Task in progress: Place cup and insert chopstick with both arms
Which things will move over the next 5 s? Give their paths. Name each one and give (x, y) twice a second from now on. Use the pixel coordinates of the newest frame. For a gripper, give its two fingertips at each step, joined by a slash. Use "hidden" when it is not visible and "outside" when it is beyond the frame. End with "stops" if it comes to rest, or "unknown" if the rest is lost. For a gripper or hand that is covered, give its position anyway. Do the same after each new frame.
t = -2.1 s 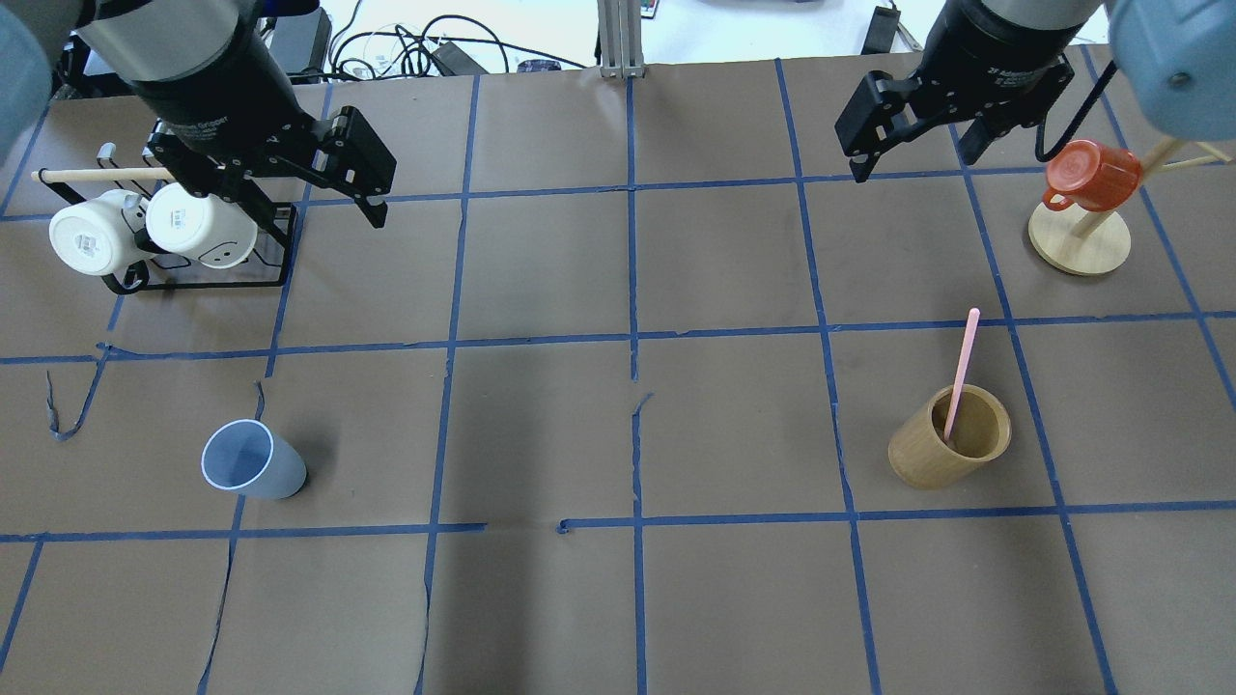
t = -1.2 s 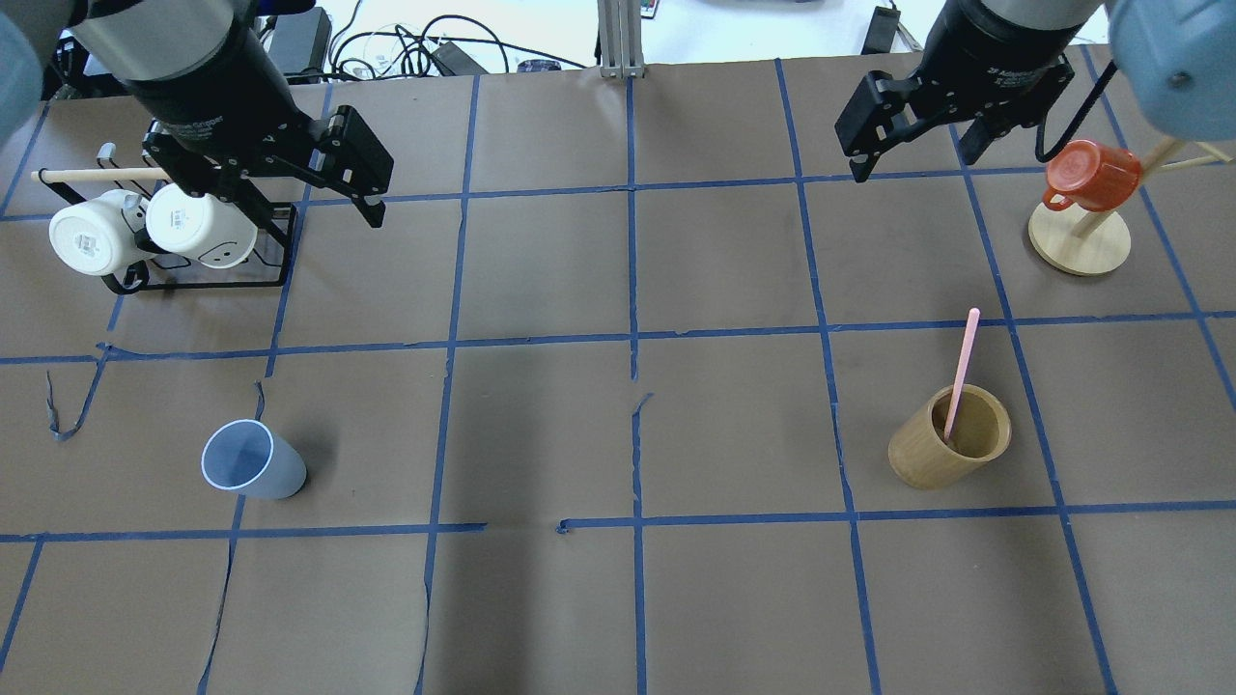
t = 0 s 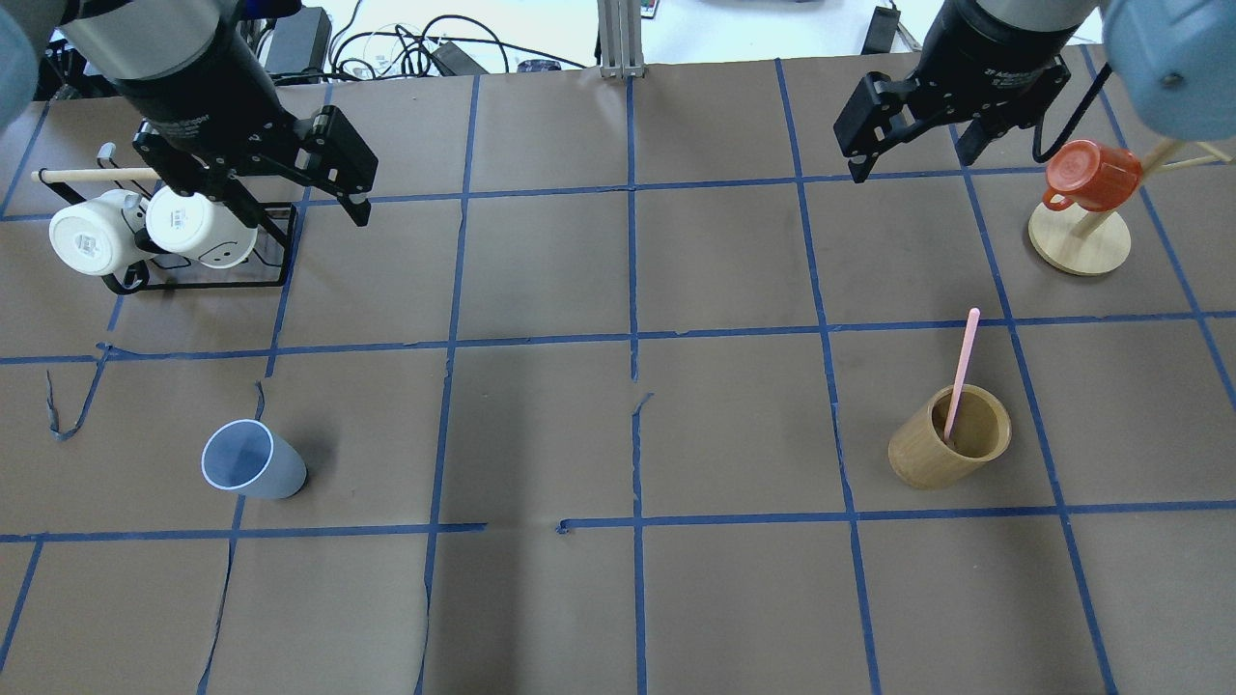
light blue cup: (253, 459) (253, 459) (253, 459) (253, 459) (250, 452) (245, 434) (256, 394) (369, 356) (493, 344) (601, 342) (630, 351)
robot's left gripper: (261, 221)/(361, 218) (252, 289)/(338, 291) (206, 386)/(282, 390) (229, 443)/(304, 441) (262, 455)/(302, 454) (272, 432)/(276, 432) (280, 382)/(284, 382) (392, 339)/(396, 339) (528, 316)/(532, 315) (629, 336)/(633, 336) (638, 347)/(661, 348)
robot's right gripper: (860, 172)/(959, 157) (861, 172)/(960, 157) (863, 172)/(963, 157) (872, 185)/(966, 160) (865, 185)/(964, 167) (864, 186)/(963, 170) (864, 186)/(963, 170) (871, 187)/(970, 170) (894, 192)/(991, 171) (913, 205)/(1008, 183) (913, 215)/(1008, 193)

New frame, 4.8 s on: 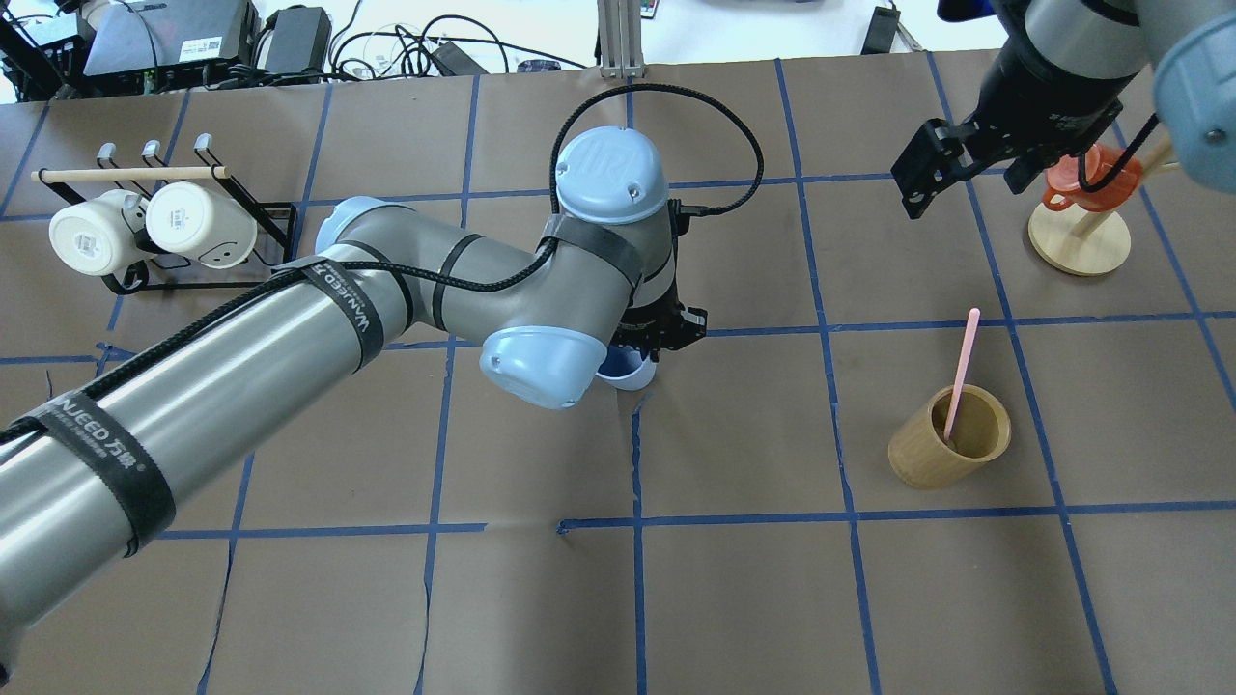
pink chopstick: (958, 388) (958, 388) (958, 388) (958, 388) (958, 388) (958, 388) (958, 388) (949, 380) (967, 362) (960, 318) (806, 256)
robot's left gripper: (644, 348)/(651, 348) (599, 302)/(656, 301) (468, 232)/(560, 229) (341, 255)/(443, 250) (296, 242)/(396, 231) (295, 234)/(394, 223) stops
robot's right gripper: (914, 208)/(1009, 186) (919, 234)/(1012, 211) (948, 279)/(1036, 266) (941, 312)/(1027, 305) (937, 341)/(1014, 334) (953, 334)/(994, 330) (963, 330)/(981, 328) (959, 318)/(967, 317) (980, 283)/(989, 282) (987, 216)/(997, 215) (804, 144)/(814, 144)

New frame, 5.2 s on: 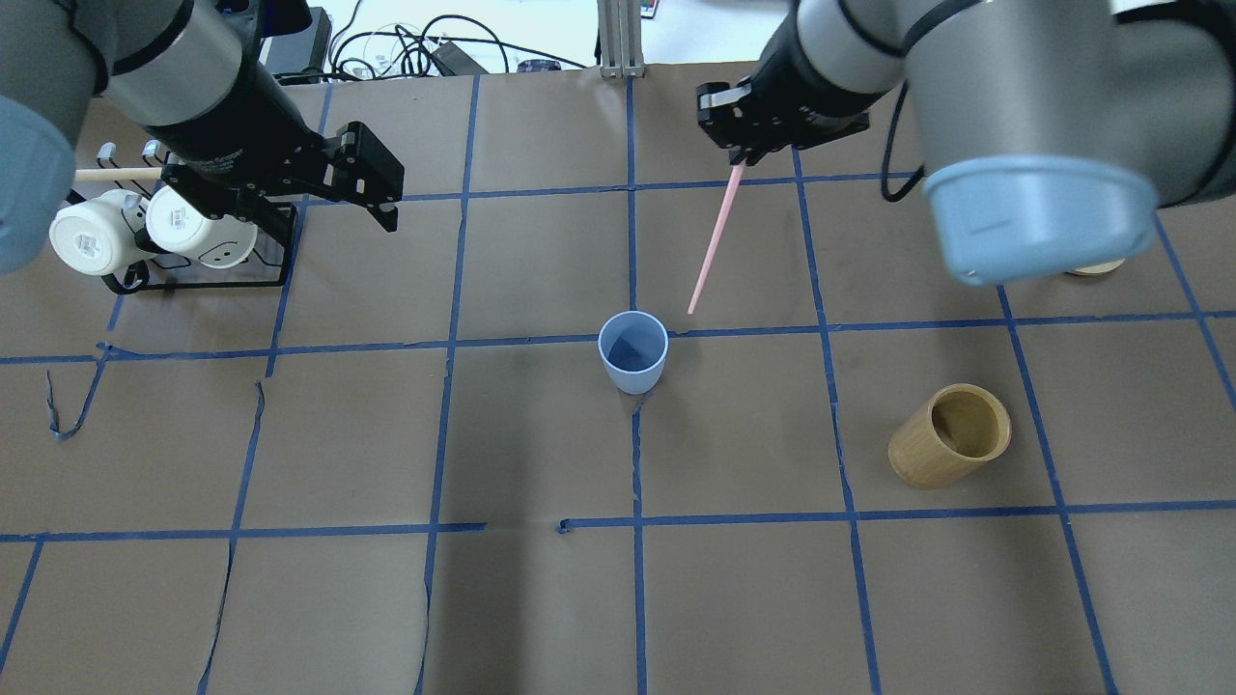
pink chopstick: (717, 232) (650, 265) (650, 275) (658, 282) (657, 292) (663, 309) stops
robot's right gripper: (728, 157)/(737, 157) (649, 209)/(659, 209) (647, 218)/(656, 218) (668, 231)/(677, 230) (662, 242)/(672, 242) (647, 252)/(663, 252) (630, 252)/(674, 250) (635, 228)/(709, 224) (740, 179)/(835, 165) (853, 204)/(951, 184) (864, 226)/(965, 206)

